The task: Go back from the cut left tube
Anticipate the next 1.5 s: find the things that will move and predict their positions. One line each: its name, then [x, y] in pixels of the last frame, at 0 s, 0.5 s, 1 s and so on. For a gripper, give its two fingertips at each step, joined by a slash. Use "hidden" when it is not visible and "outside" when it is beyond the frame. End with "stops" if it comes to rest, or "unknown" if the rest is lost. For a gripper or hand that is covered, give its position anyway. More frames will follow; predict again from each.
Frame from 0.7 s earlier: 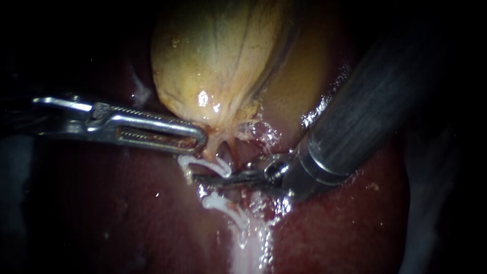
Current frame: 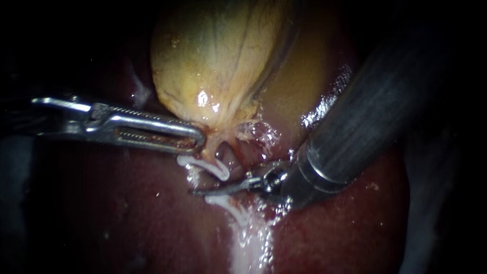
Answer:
right gripper: [189, 190]/[190, 193] [199, 212]/[199, 214] [241, 181]/[244, 202] [282, 151]/[289, 190]

